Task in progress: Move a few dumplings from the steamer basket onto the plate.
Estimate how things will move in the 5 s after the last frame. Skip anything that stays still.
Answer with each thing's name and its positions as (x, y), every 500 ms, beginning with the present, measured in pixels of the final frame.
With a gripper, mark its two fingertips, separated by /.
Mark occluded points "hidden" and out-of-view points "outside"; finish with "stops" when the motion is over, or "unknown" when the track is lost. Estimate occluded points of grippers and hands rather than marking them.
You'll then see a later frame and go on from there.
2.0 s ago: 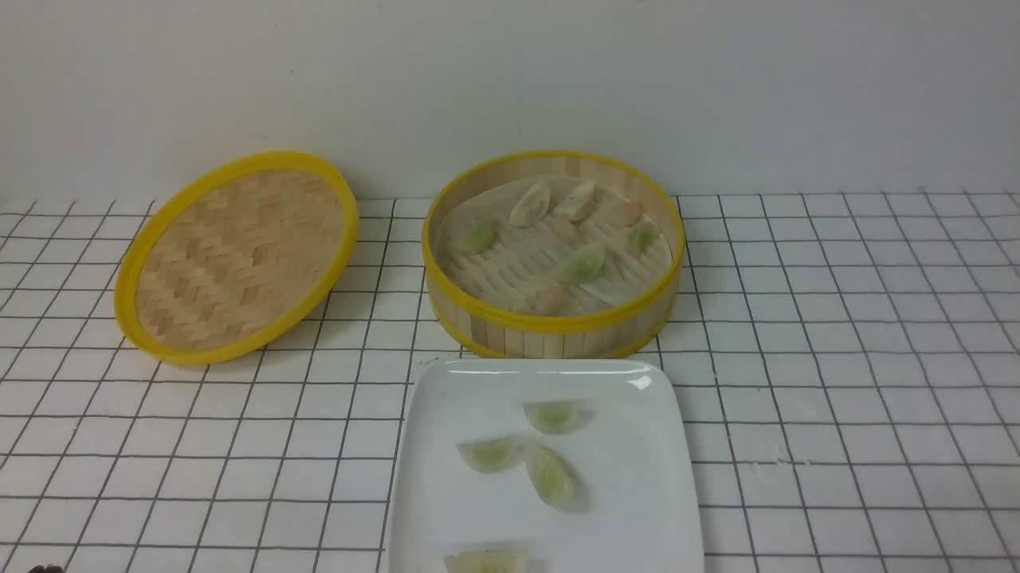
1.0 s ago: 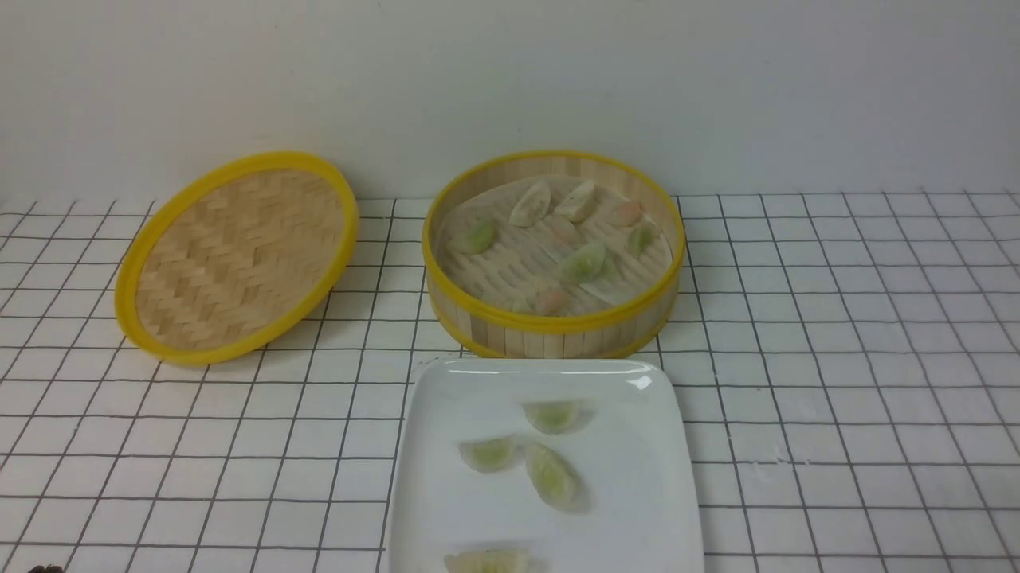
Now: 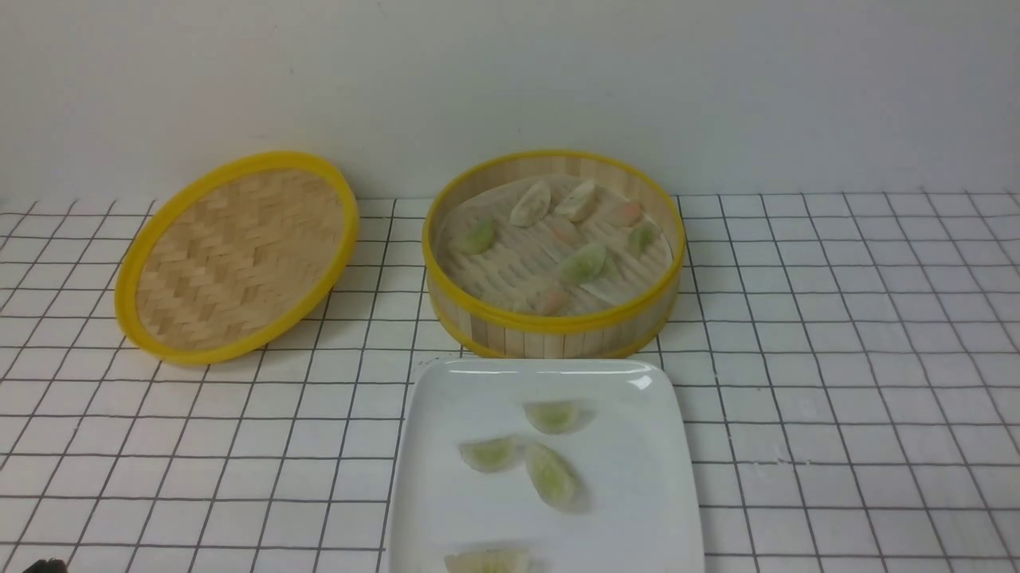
green dumpling: (641, 237) (641, 237) (641, 237) (641, 237) (641, 237) (642, 239) hidden hidden (614, 500) (580, 570) (580, 570)
robot's left gripper: outside outside (37, 380)/(37, 380) (94, 393)/(94, 393) (78, 393)/(78, 393) (84, 393)/(84, 393) (86, 394)/(86, 394) (135, 406)/(135, 406) (281, 294)/(281, 294) (434, 182)/(439, 183) (481, 203)/(510, 226)
robot's right gripper: outside outside (849, 169)/(849, 169) (652, 201)/(659, 200) (620, 239)/(658, 234) (628, 242)/(646, 240) (612, 199)/(614, 199) (634, 253)/(636, 252) (628, 491)/(630, 490) (625, 536)/(641, 529) (619, 556)/(663, 535)

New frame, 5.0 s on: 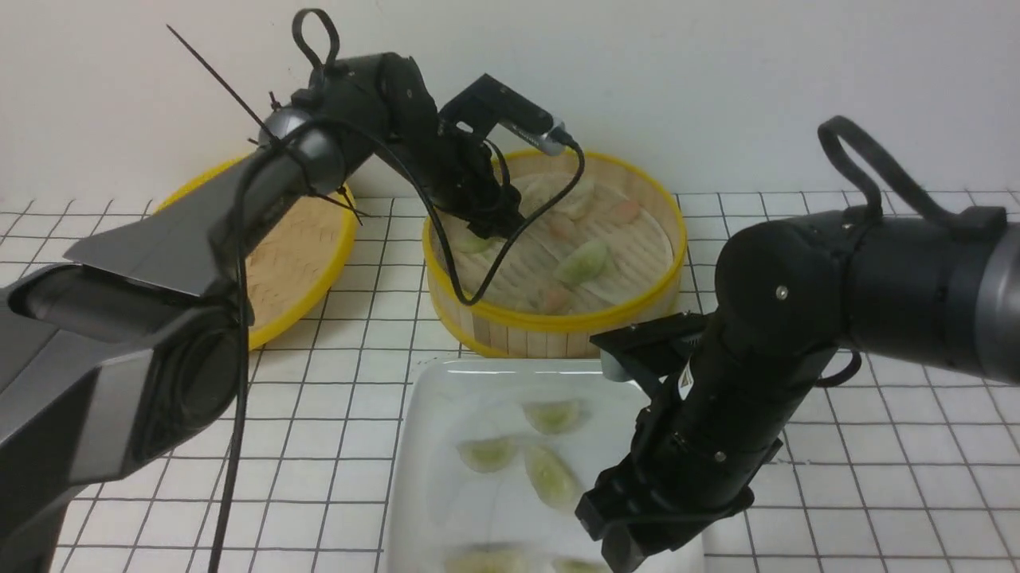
green dumpling: (477, 237) (449, 152) (421, 68) (407, 41) (450, 245) (493, 450) (510, 532) stops
robot's left gripper: (481, 203)/(510, 226) (476, 229)/(494, 244) (460, 138)/(475, 149) (441, 79)/(467, 86) (510, 428)/(537, 446) (490, 400)/(500, 407) (364, 296)/(364, 296) (113, 417)/(113, 417) outside (68, 525)/(68, 525) outside
robot's right gripper: (619, 556)/(663, 535) (619, 557)/(663, 536) (655, 489)/(697, 465) outside outside outside outside outside outside outside outside

